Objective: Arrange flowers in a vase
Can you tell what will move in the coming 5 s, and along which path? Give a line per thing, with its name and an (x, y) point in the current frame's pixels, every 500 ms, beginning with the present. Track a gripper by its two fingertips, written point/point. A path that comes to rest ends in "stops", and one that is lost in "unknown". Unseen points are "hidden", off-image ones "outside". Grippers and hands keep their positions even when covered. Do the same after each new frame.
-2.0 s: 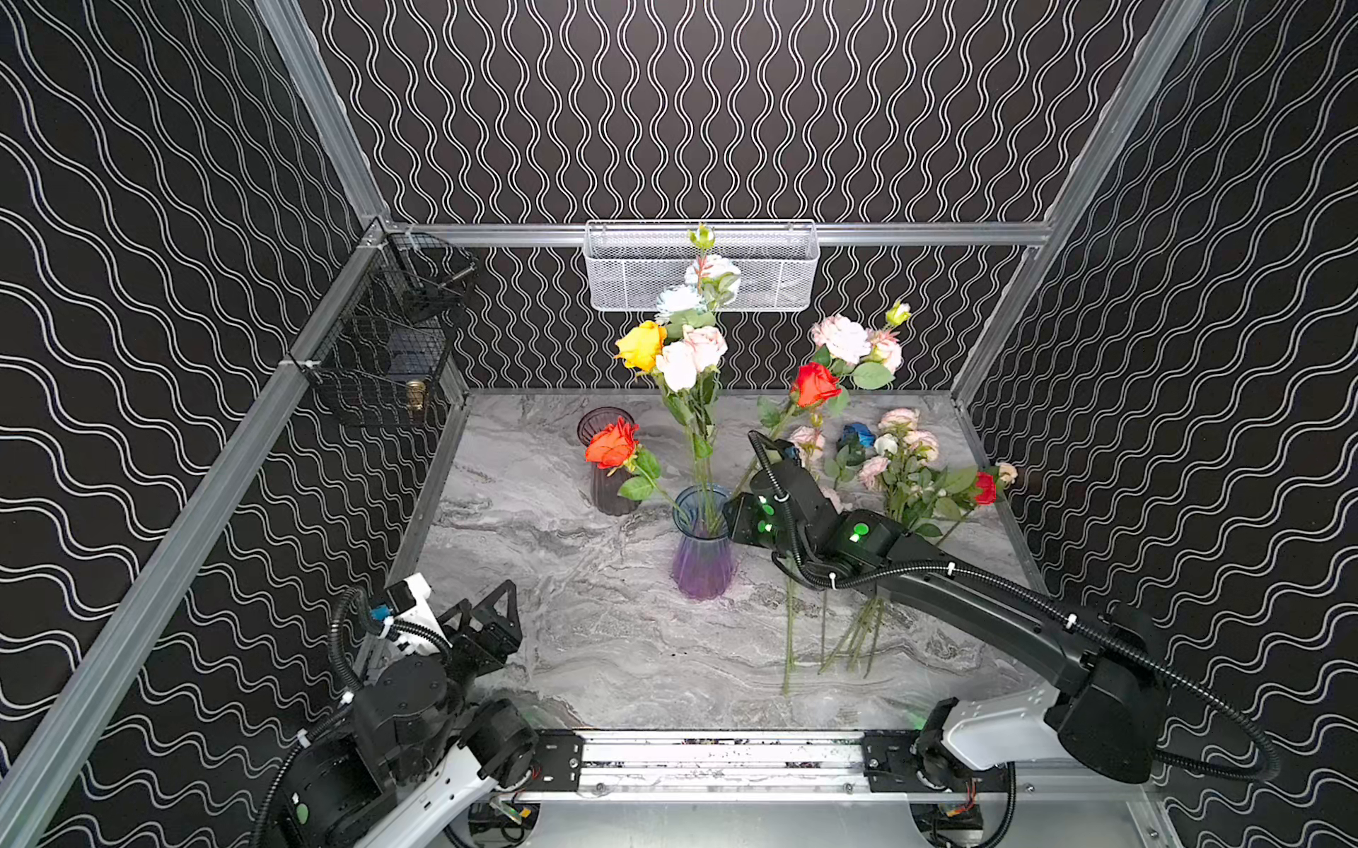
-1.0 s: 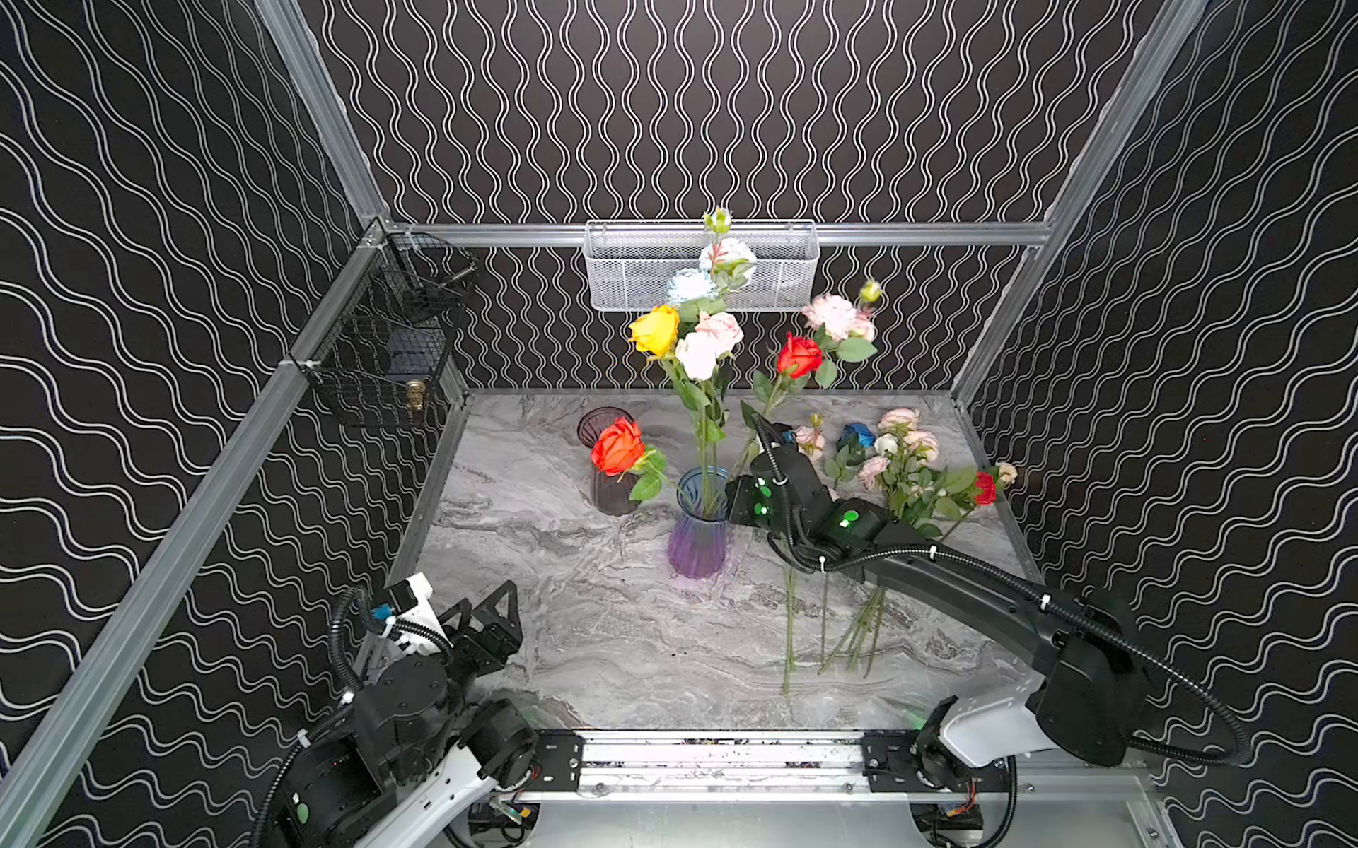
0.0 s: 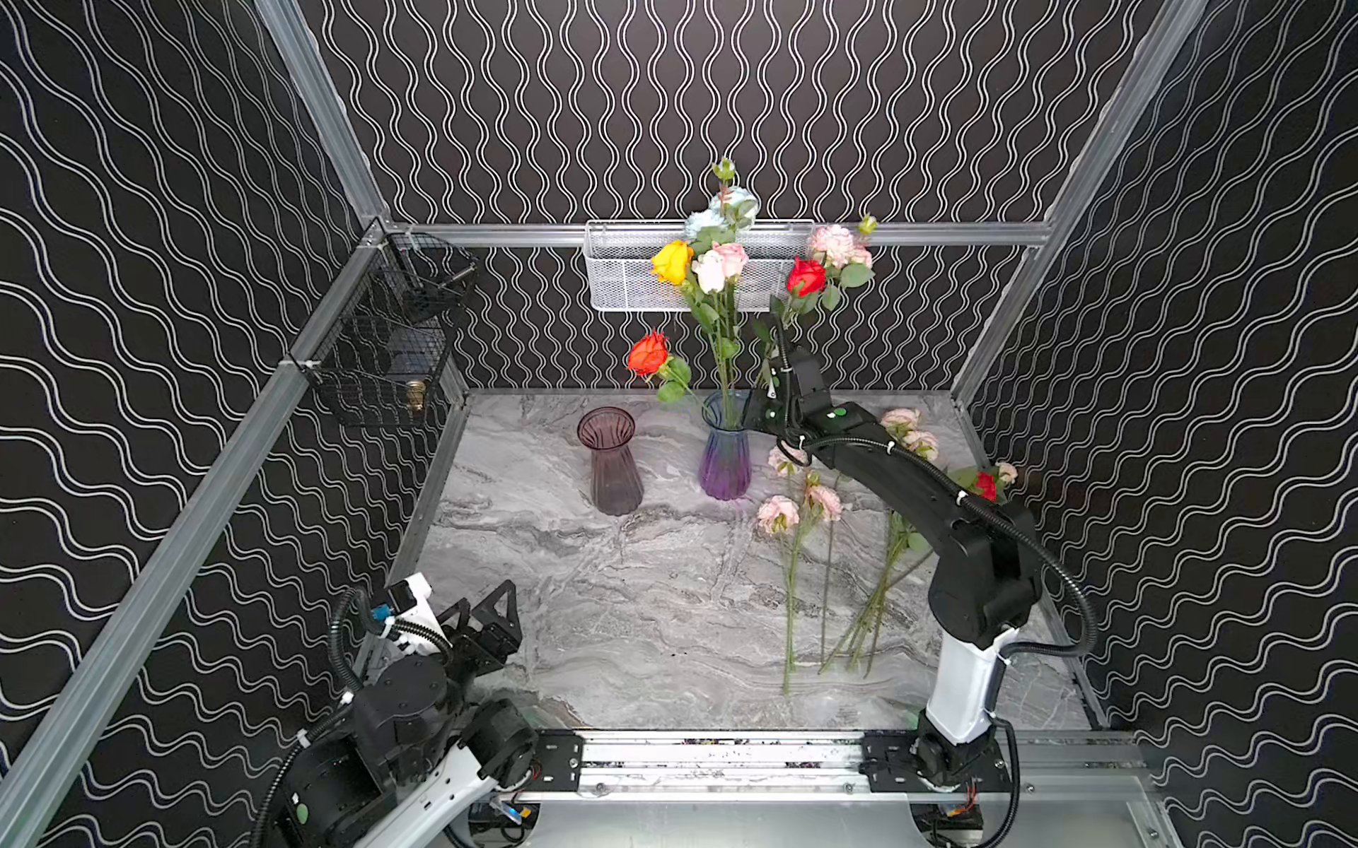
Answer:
robot's right gripper: (749, 408)/(755, 409) (745, 407)/(757, 409) (752, 409)/(771, 412) (741, 431)/(763, 432) (652, 435)/(690, 432) (624, 427)/(658, 426) (625, 429)/(650, 429) (620, 430)/(636, 431) (626, 433)/(631, 433) (632, 438)/(635, 438) (634, 444)/(637, 444)

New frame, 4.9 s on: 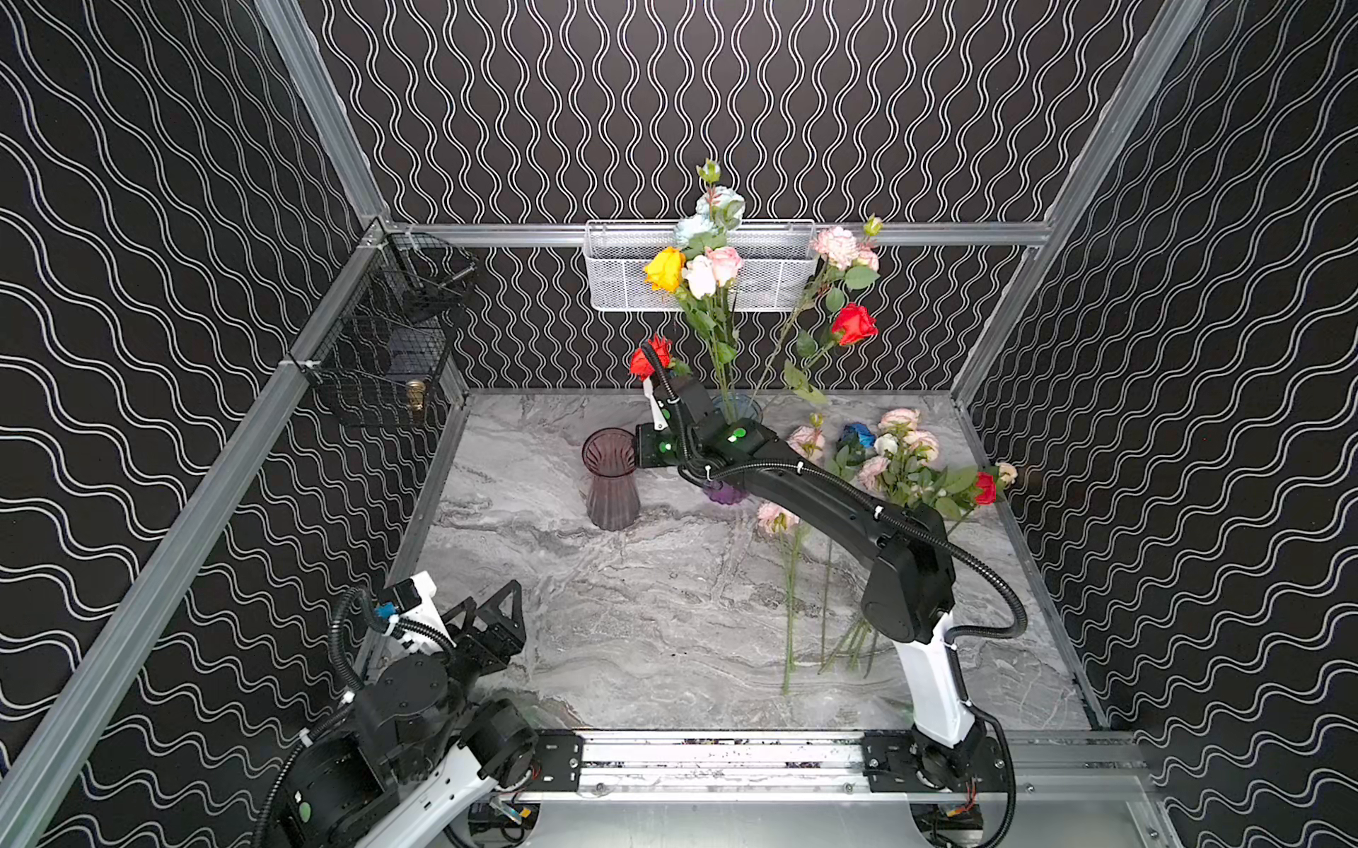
dark pink ribbed glass vase: (611, 479) (628, 496) (658, 524) (681, 542) (704, 560) stops
pale pink carnation stem: (794, 560) (794, 560) (794, 560) (794, 560) (794, 560) (794, 560) (794, 560) (794, 560) (798, 551) (803, 542) (830, 528)
robot's left gripper: (475, 600)/(518, 584) (475, 600)/(518, 584) (475, 600)/(518, 584) (475, 600)/(519, 584) (496, 588)/(542, 575) (544, 512)/(594, 507) (584, 458)/(644, 457) (581, 474)/(635, 465) (596, 477)/(648, 471) stops
robot's right gripper: (632, 442)/(635, 442) (641, 455)/(644, 455) (671, 482)/(673, 482) (718, 513)/(721, 513) (732, 526)/(736, 526) (749, 507)/(765, 506) (821, 503)/(848, 507) (827, 529)/(847, 536) (798, 553)/(812, 558) (803, 544)/(804, 544) (833, 531)/(834, 532)

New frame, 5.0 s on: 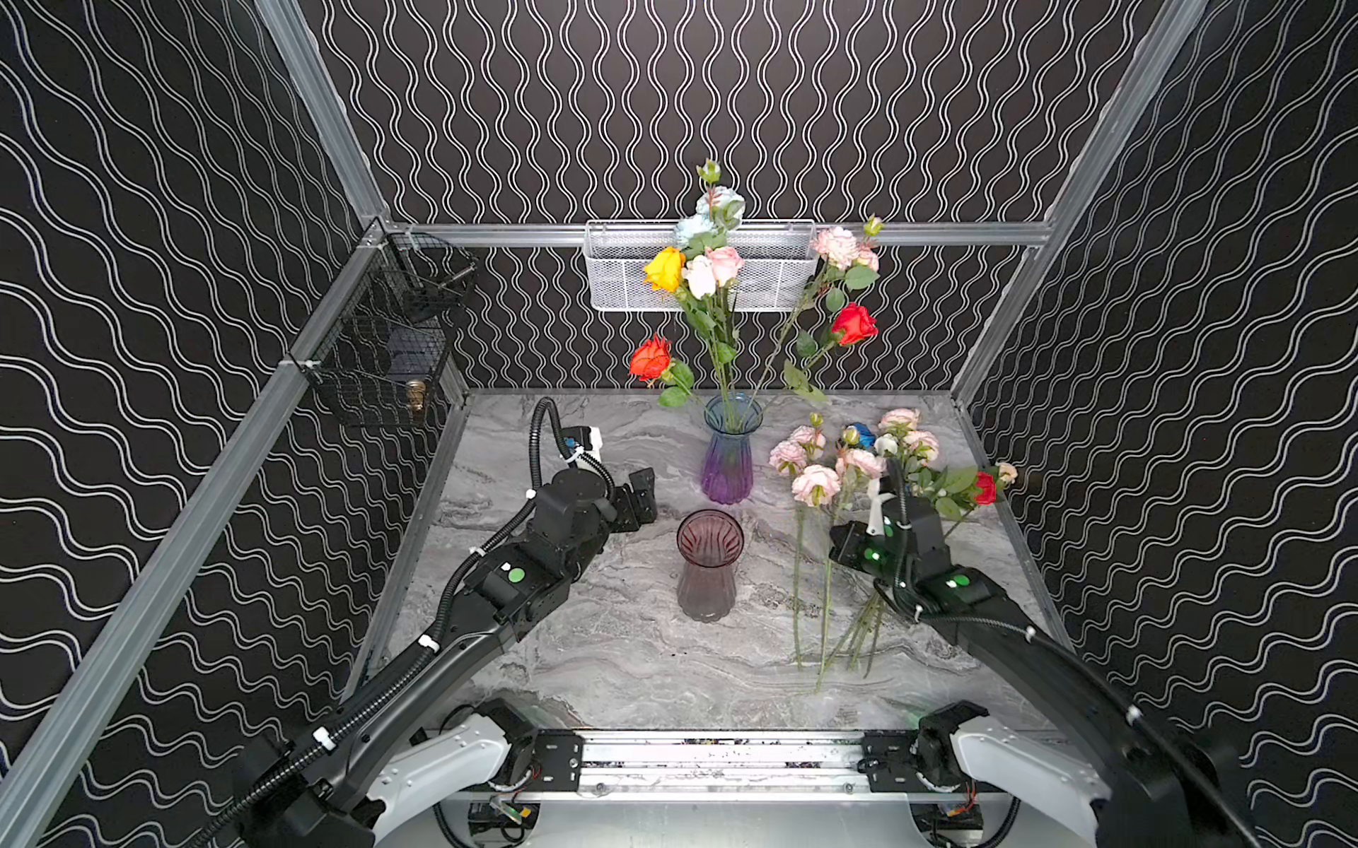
pale pink carnation stem: (830, 528) (876, 483) (851, 377) (721, 352) (714, 444) (720, 464) stops
robot's left gripper: (599, 476)/(651, 471) (611, 477)/(661, 475) (580, 465)/(635, 461) (538, 474)/(595, 461) (550, 467)/(607, 457) (555, 470)/(612, 460) (556, 469)/(613, 461) (558, 470)/(614, 462) (602, 474)/(649, 473) (567, 475)/(619, 466) (561, 477)/(614, 465)
robot's right gripper: (833, 531)/(834, 532) (871, 514)/(872, 514) (832, 416)/(833, 416) (718, 396)/(719, 395) (705, 482)/(713, 475) (711, 479)/(727, 471) (702, 517)/(723, 508) (735, 522)/(756, 512) (834, 494)/(860, 499) (801, 488)/(821, 495) (788, 508)/(807, 514)

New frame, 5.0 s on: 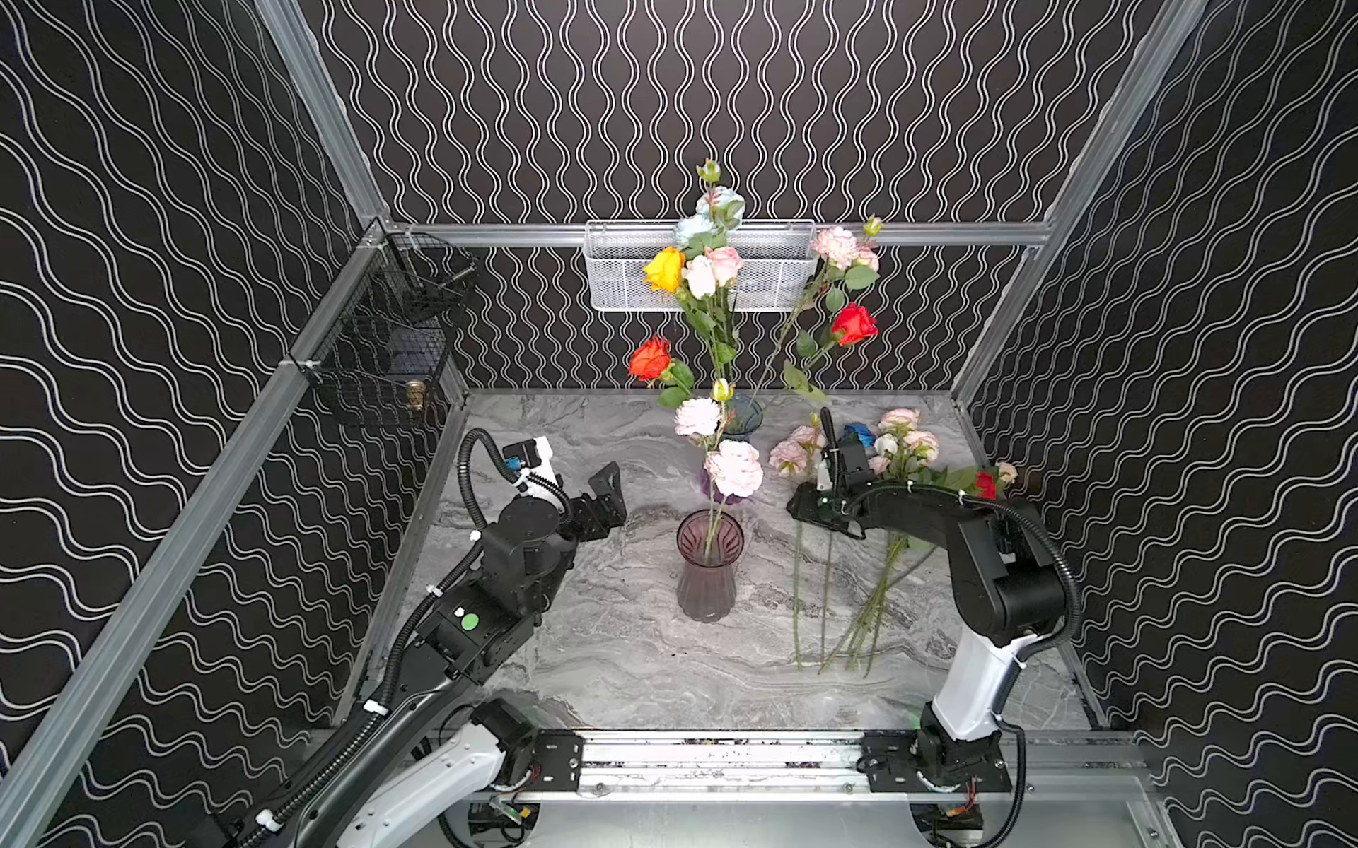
pale pink carnation stem: (798, 505) (802, 502) (819, 479) (892, 456) (955, 420) (875, 349) (764, 315) (720, 384) (704, 428) (675, 426) (680, 425)
robot's left gripper: (561, 477)/(614, 465) (565, 477)/(619, 466) (573, 479)/(627, 470) (639, 472)/(684, 484) (622, 463)/(670, 476) (546, 472)/(603, 458) (540, 476)/(597, 461) (549, 476)/(605, 463) (561, 476)/(617, 465) (577, 476)/(632, 468) (574, 472)/(630, 466)
robot's right gripper: (788, 508)/(807, 514) (795, 503)/(797, 504) (814, 489)/(816, 491) (876, 493)/(879, 494) (901, 464)/(902, 464) (822, 427)/(824, 425) (736, 371)/(739, 368) (712, 451)/(714, 449) (700, 472)/(711, 464) (694, 486)/(710, 474) (705, 490)/(720, 475)

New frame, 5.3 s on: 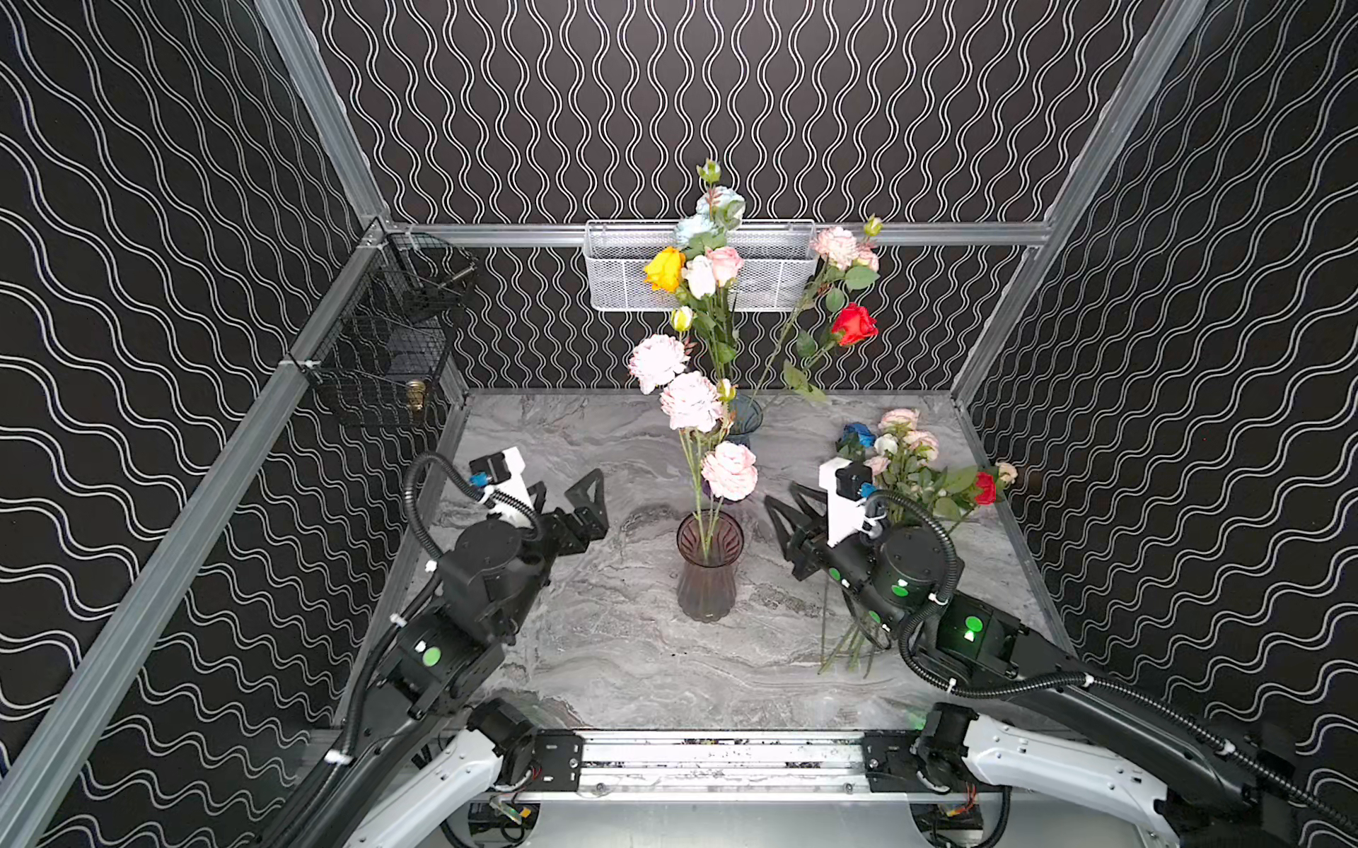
red rose with leaves: (931, 536) (931, 536) (928, 534) (923, 531) (920, 522) (914, 458) (887, 401) (821, 401) (736, 431) (650, 460) (640, 462)
robot's left gripper: (545, 484)/(599, 473) (566, 585)/(610, 571) (625, 619)/(656, 609) (628, 615)/(658, 605) (625, 610)/(656, 601) (609, 588)/(647, 585) (599, 560)/(627, 568) (593, 560)/(619, 563) (587, 566)/(614, 566) (597, 561)/(628, 558) (602, 555)/(637, 556)
robot's right gripper: (768, 497)/(790, 486) (890, 508)/(906, 517) (902, 531)/(912, 539) (888, 530)/(894, 535) (890, 524)/(892, 525) (871, 481)/(872, 482) (850, 472)/(851, 472) (748, 443)/(750, 441) (702, 469)/(703, 468) (709, 500)/(725, 486) (779, 498)/(801, 488)

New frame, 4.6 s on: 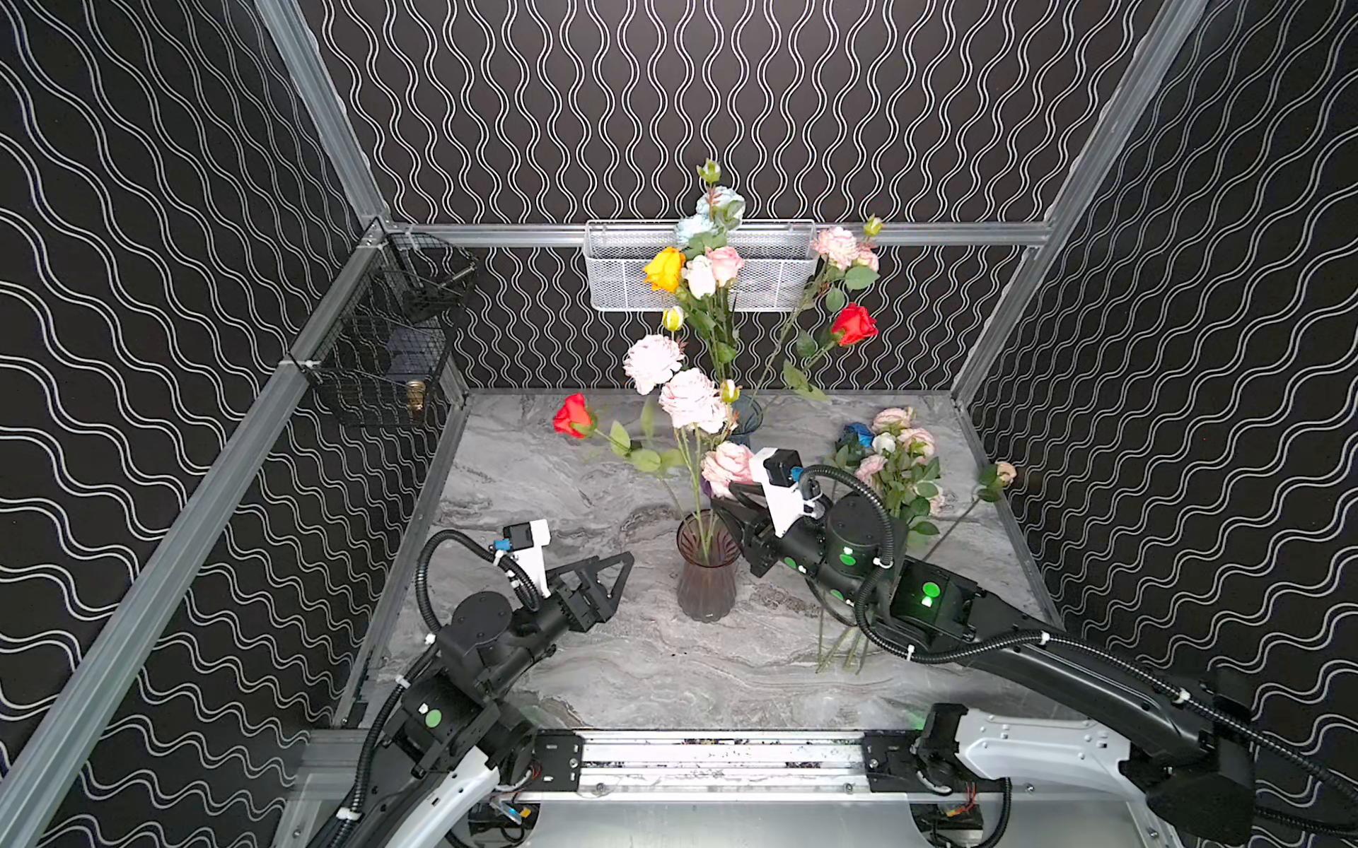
blue rose: (838, 513) (838, 513) (838, 513) (838, 513) (838, 513) (836, 512) (831, 510) (816, 512) (798, 517) stops
pink spray roses with leaves: (889, 507) (889, 507) (889, 507) (889, 507) (889, 507) (889, 507) (884, 504) (866, 505) (847, 509) stops
robot's left gripper: (599, 559)/(631, 557) (597, 560)/(633, 561) (603, 606)/(637, 596) (613, 606)/(646, 596) (616, 603)/(648, 592) (636, 614)/(661, 599) stops
robot's right gripper: (713, 502)/(729, 489) (800, 497)/(822, 490) (884, 523)/(894, 530) (871, 556)/(877, 561) (881, 534)/(894, 543) (886, 544)/(890, 547) (881, 545)/(881, 545) (866, 521)/(870, 523) (855, 536)/(860, 538) (890, 546)/(907, 558) (935, 523)/(953, 536)

